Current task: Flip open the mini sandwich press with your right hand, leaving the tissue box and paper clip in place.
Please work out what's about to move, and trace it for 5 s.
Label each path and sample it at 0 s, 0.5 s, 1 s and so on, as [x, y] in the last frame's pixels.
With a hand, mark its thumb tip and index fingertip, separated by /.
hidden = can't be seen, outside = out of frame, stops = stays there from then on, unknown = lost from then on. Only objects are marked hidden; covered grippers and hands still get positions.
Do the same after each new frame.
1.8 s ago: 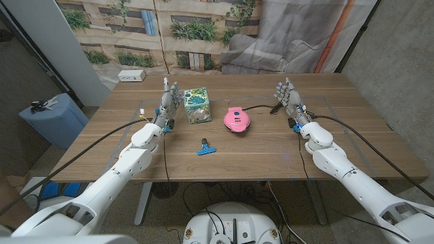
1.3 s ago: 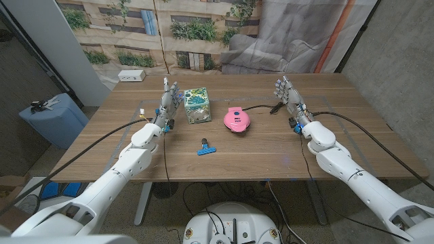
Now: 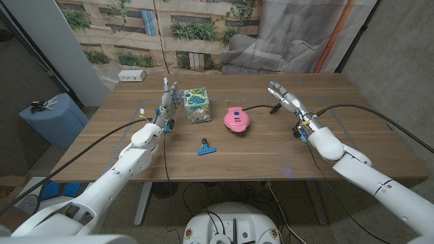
right robot hand: [269, 89]/[271, 83] [261, 98]/[265, 85] [254, 108]/[260, 89] [253, 116]/[259, 92] [251, 126]/[258, 97] [249, 132]/[253, 101] [246, 136]/[249, 105] [244, 139]/[246, 110] [243, 141]/[242, 112] [241, 141]/[238, 112] [239, 139]/[235, 112]

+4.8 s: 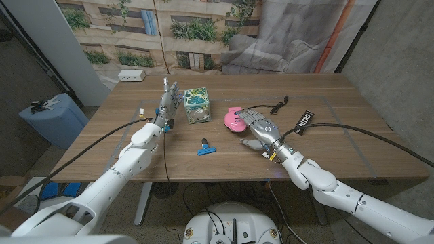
right robot hand: [239, 140]/[235, 113] [238, 137]/[234, 111] [238, 134]/[234, 109] [238, 132]/[235, 106] [239, 131]/[236, 104] [239, 128]/[237, 101] [239, 125]/[238, 98] [239, 121]/[239, 95] [239, 118]/[239, 91] [238, 114]/[239, 87] [237, 109]/[239, 83]

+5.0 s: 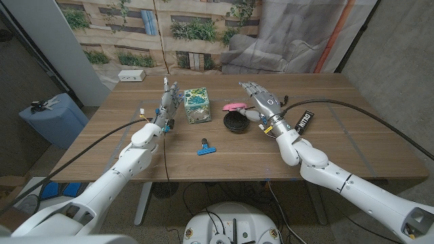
pink mini sandwich press: [236, 117] [235, 117] [235, 115] [235, 113] [235, 112] [235, 111] [235, 109] stops
right robot hand: [237, 109]/[239, 83] [236, 105]/[238, 80] [236, 101]/[238, 76] [236, 96]/[238, 73] [235, 93]/[238, 70] [235, 90]/[239, 68] [236, 87]/[238, 67] [235, 86]/[237, 66] [235, 86]/[236, 67] [236, 88]/[237, 69] [239, 87]/[241, 68]

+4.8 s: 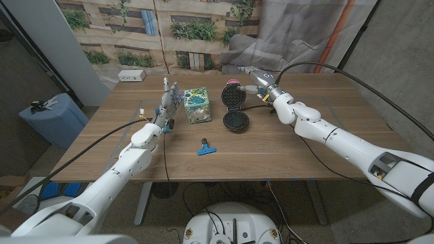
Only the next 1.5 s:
right robot hand: [237, 87]/[239, 68] [241, 86]/[244, 67] [247, 85]/[251, 68] [253, 84]/[259, 69]

